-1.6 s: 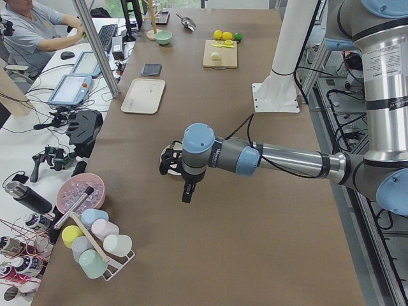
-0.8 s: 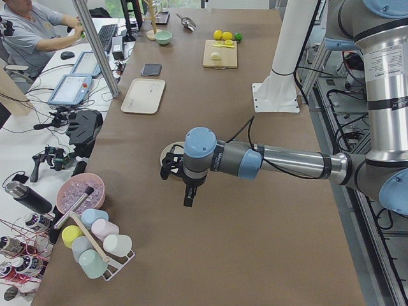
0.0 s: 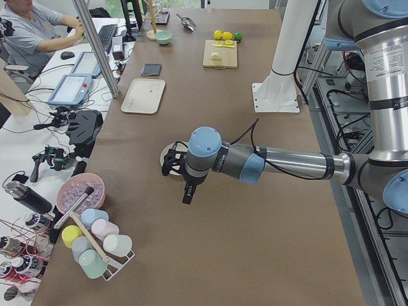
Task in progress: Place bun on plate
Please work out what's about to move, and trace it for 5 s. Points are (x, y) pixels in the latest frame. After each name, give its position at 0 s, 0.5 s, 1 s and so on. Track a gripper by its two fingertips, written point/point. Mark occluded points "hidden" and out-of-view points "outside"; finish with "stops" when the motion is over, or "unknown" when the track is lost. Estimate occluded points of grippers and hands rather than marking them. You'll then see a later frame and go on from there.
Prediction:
round cream plate: (179, 158) (179, 158) (179, 158) (179, 158) (179, 158) (180, 156) (189, 132) (197, 108) (203, 96) (206, 92) (209, 88)
left gripper: (186, 204)/(187, 202) (182, 196)/(184, 194) (179, 188)/(180, 186) (177, 184)/(178, 182) (174, 181)/(176, 178) (173, 176)/(174, 173) (184, 149)/(185, 146) (195, 122)/(195, 120) (201, 109)/(202, 106) (205, 104)/(206, 102) (209, 100)/(210, 97)
right gripper: outside outside (210, 7)/(211, 6) (210, 7)/(211, 6) (210, 7)/(211, 6) (210, 7)/(211, 6) (210, 12)/(211, 11) (210, 17)/(210, 15) (210, 26)/(211, 24) (210, 38)/(211, 36) (211, 50)/(212, 48)

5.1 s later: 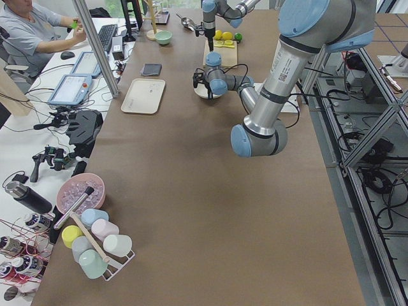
left gripper: (210, 99)/(210, 97) (209, 102)/(210, 99) (208, 104)/(209, 101) (208, 109)/(208, 106) (206, 117)/(207, 114) (204, 124)/(205, 121) (202, 127)/(203, 125) (199, 131)/(200, 129) (197, 133)/(199, 131) (195, 134)/(196, 132) (190, 156)/(191, 153)
right gripper: (211, 52)/(212, 50) (213, 54)/(214, 52) (215, 57)/(215, 54) (212, 60)/(213, 57) (208, 66)/(208, 64) (205, 73)/(206, 70) (207, 80)/(208, 78) (209, 88)/(210, 85) (208, 87)/(209, 84) (203, 76)/(204, 73) (201, 55)/(202, 53)

